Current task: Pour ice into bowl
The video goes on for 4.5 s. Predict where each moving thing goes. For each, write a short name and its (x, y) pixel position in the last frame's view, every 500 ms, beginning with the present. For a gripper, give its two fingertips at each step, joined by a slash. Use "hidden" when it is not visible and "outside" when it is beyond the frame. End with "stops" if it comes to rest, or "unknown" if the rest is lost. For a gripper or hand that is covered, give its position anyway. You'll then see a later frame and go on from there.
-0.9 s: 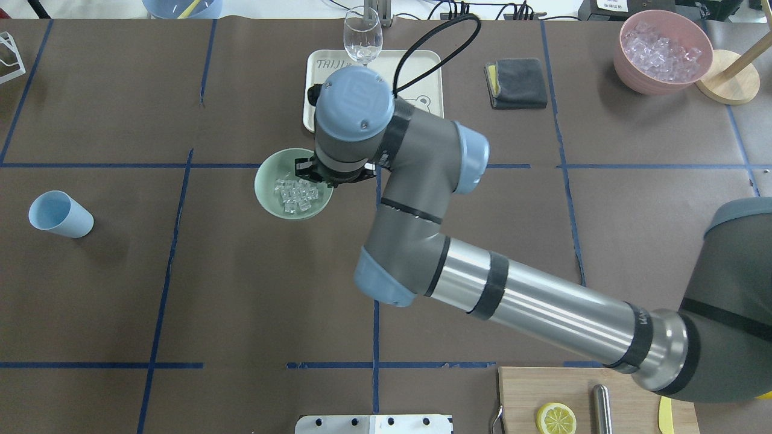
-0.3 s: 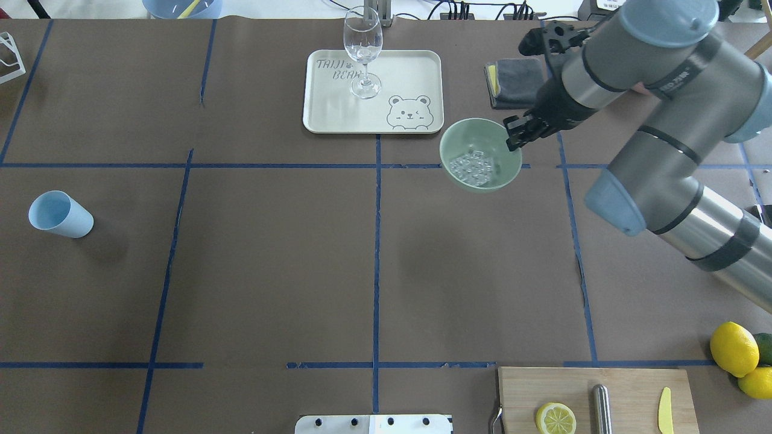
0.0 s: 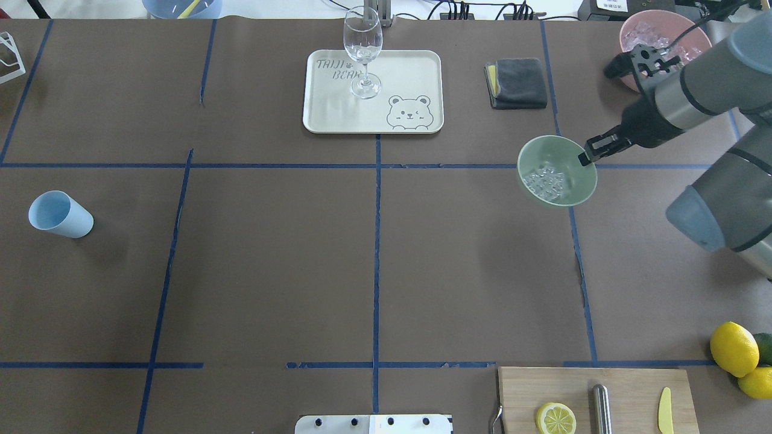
green bowl with ice: (556, 171) (602, 197) (647, 222) stops
robot's right gripper: (582, 166)/(584, 166) (655, 206)/(656, 205) (667, 214)/(669, 213) (677, 199)/(697, 192) (766, 167)/outside outside outside stops

